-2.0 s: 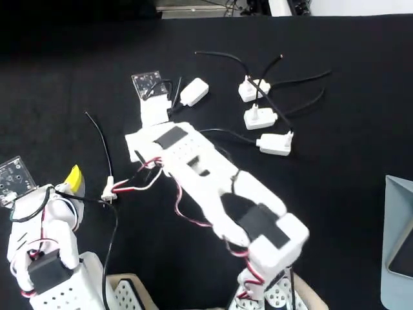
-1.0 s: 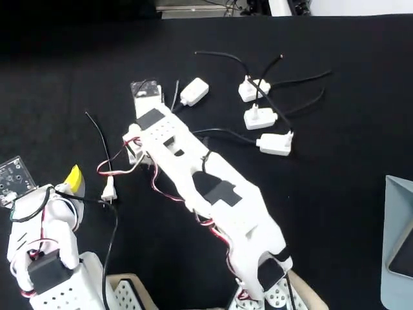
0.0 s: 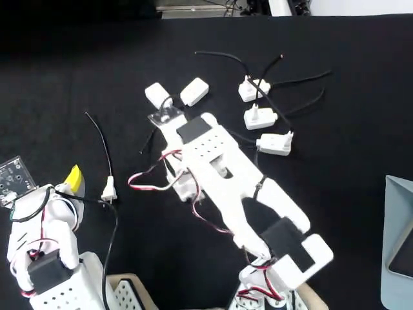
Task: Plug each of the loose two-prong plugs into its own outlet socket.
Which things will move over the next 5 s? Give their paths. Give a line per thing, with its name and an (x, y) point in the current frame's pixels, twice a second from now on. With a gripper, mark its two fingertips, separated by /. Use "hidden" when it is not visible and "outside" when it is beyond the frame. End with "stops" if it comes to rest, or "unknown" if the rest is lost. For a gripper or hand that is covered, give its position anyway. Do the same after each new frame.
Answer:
right gripper: (196, 192)/(208, 185) (208, 195)/(222, 188) (212, 202)/(228, 195) (209, 206)/(225, 200) (205, 209)/(222, 202) (205, 208)/(222, 201) (205, 207)/(221, 200) (211, 208)/(227, 200) (213, 213)/(229, 204) (209, 220)/(225, 210) (206, 222)/(221, 212)

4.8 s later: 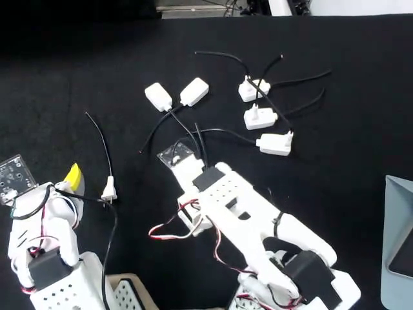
white two-prong plug with black cord: hidden hidden hidden hidden (217, 212) (211, 210) (212, 211) (214, 211) (220, 213) (226, 216) (227, 217)
right gripper: (206, 223)/(221, 213) (206, 221)/(221, 211) (203, 226)/(217, 217) (206, 223)/(220, 214) (211, 214)/(224, 206) (206, 212)/(218, 205) (207, 213)/(219, 206) (209, 213)/(220, 207) (214, 214)/(226, 208) (220, 216)/(231, 209) (221, 216)/(232, 210)

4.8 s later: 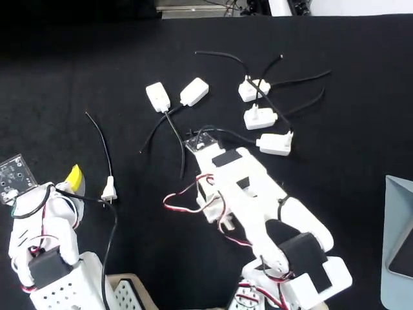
white two-prong plug with black cord: (226, 218) (227, 216) (228, 217) hidden (216, 157) (232, 146) stops
left gripper: (77, 165)/(74, 167) (77, 165)/(74, 167) (77, 165)/(74, 167) (88, 161)/(84, 164) (123, 149)/(103, 150) (160, 117)/(129, 113) (171, 99)/(144, 97) (171, 95)/(147, 94) (165, 95)/(148, 94) (170, 95)/(151, 94) (167, 117)/(149, 113)
right gripper: (220, 216)/(231, 210) (221, 215)/(232, 209) (222, 216)/(233, 210) (222, 191)/(232, 187) (211, 163)/(221, 161) (226, 149)/(237, 150) stops

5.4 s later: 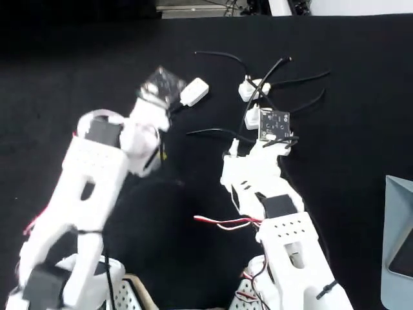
white two-prong plug with black cord: (233, 150) (231, 153) (217, 161) (185, 177) (172, 193) (174, 197) (162, 191) (160, 188) (167, 198) (164, 192) (166, 187)
left gripper: (165, 158)/(148, 153) (170, 189)/(154, 181) (167, 193)/(147, 186) (151, 156)/(123, 158) (165, 168)/(126, 163) (162, 174)/(121, 161) (116, 154)/(75, 162) (149, 169)/(110, 163) (166, 181)/(128, 173) (121, 158)/(82, 164) (120, 157)/(81, 164)
right gripper: (226, 153)/(237, 155) (224, 155)/(235, 157) (210, 164)/(221, 164) (180, 183)/(191, 178) (168, 201)/(179, 194) (167, 200)/(179, 195) (156, 192)/(166, 189) (154, 190)/(165, 186) (162, 200)/(172, 194) (159, 196)/(169, 189) (161, 191)/(171, 184)

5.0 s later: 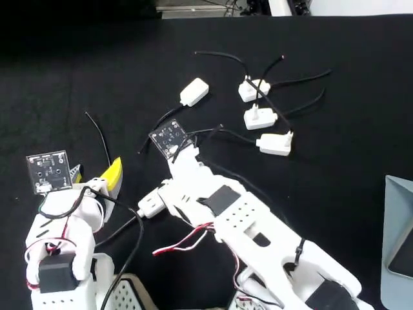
white outlet socket with black cord: (153, 203) (153, 203) (154, 204) (154, 204) (165, 195) (214, 157) (244, 134) hidden hidden hidden hidden
white two-prong plug with black cord: (166, 187) (164, 189) hidden hidden hidden hidden (253, 118) hidden hidden (225, 159) (222, 159)
left gripper: (120, 157)/(81, 164) (120, 157)/(81, 164) (120, 157)/(81, 164) (120, 157)/(81, 164) (119, 157)/(80, 164) (119, 157)/(80, 164) (117, 155)/(77, 163) (112, 152)/(72, 161) (89, 150)/(51, 166) stops
right gripper: (161, 191)/(171, 184) (158, 194)/(168, 187) (157, 200)/(166, 193) (156, 204)/(166, 196) (168, 193)/(178, 186) (218, 151)/(229, 148) (238, 133)/(251, 130) (213, 151)/(227, 145) (155, 158)/(172, 145) (133, 157)/(147, 142) (135, 157)/(147, 145)

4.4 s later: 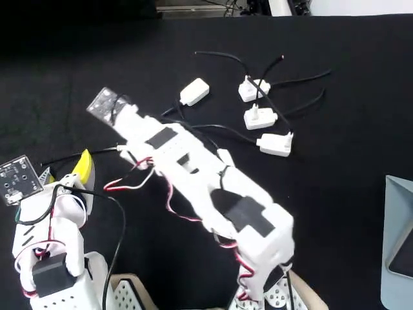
white outlet socket with black cord: hidden hidden hidden (210, 167) hidden hidden (256, 153) stops
white two-prong plug with black cord: (225, 159) (222, 159) (219, 160) (217, 160) hidden hidden hidden (268, 153) hidden hidden (269, 153)
white two-prong plug with black cord: (132, 147) hidden hidden hidden hidden hidden (213, 181) stops
right gripper: (132, 156)/(147, 141) (134, 157)/(147, 145) (136, 158)/(146, 148) (148, 166)/(156, 157) (180, 178)/(187, 170) (203, 182)/(214, 173) (236, 168)/(254, 162) (285, 147)/(305, 147) (282, 150)/(304, 147) (239, 173)/(260, 164) (206, 191)/(223, 178)

